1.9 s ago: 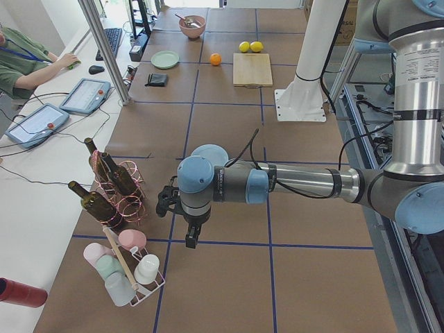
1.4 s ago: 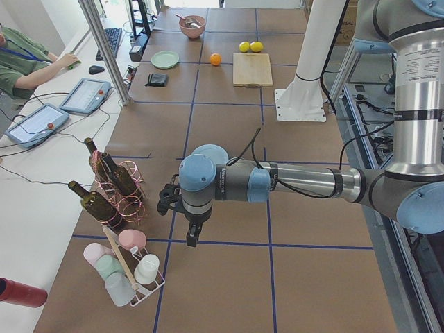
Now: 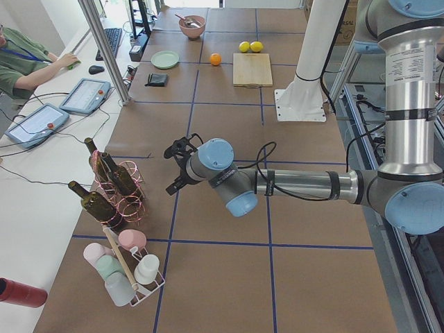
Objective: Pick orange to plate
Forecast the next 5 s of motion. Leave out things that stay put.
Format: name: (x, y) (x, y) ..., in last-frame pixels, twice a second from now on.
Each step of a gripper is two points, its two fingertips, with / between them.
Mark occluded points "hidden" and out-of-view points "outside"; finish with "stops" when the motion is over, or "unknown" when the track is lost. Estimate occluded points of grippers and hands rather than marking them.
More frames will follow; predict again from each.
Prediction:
light blue plate: (209, 160) (209, 160) (209, 160) (209, 160) (209, 160) (209, 159) (206, 145) (203, 131) (204, 110) (210, 105) (213, 102)
robot's left gripper: (171, 189)/(189, 174) (189, 186)/(201, 170) (201, 180)/(204, 169) (203, 179)/(205, 168) (203, 179)/(205, 169) (204, 180)/(205, 171) (204, 173)/(204, 172) (201, 149)/(201, 149) (200, 121)/(200, 120) (209, 112)/(209, 112) (210, 113)/(210, 113)

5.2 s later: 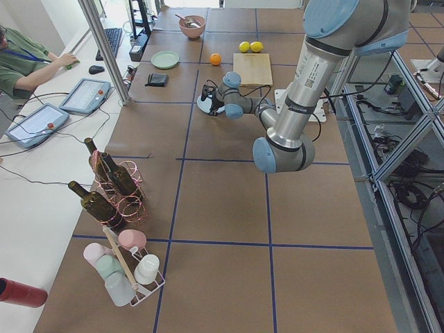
robot's left gripper: (210, 116)/(211, 111) (198, 118)/(204, 106) (175, 139)/(186, 126) (163, 189)/(178, 173) (189, 241)/(200, 217) (210, 256)/(216, 229) (202, 264)/(208, 237) stops
robot's right gripper: (223, 8)/(220, 3) (223, 8)/(220, 3) (222, 8)/(219, 2) (222, 8)/(219, 2) (222, 8)/(220, 3) (222, 8)/(219, 3) (220, 11)/(216, 6) (215, 32)/(212, 27) (217, 54)/(215, 48) (217, 60)/(215, 53) (216, 64)/(214, 56)

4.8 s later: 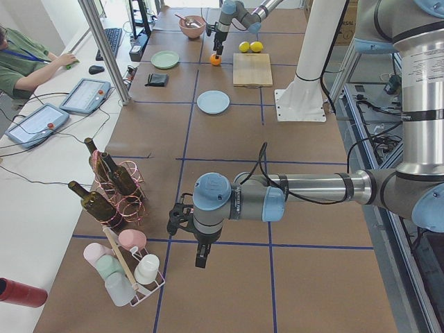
orange: (215, 59) (215, 59) (214, 60) (211, 64) (209, 75) (211, 91) (213, 99) stops
robot's right gripper: (217, 62)/(215, 55) (216, 65)/(214, 58) (217, 67)/(215, 59) (212, 69)/(211, 63) (207, 84)/(208, 76) (209, 102)/(211, 94) (211, 106)/(214, 97) (211, 106)/(214, 96) (204, 87)/(206, 78) (199, 47)/(198, 38) (204, 17)/(201, 10)

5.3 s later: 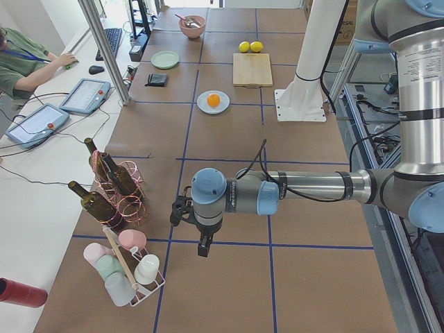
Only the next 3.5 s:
robot's right gripper: (217, 6)/outside (229, 6)/outside stops

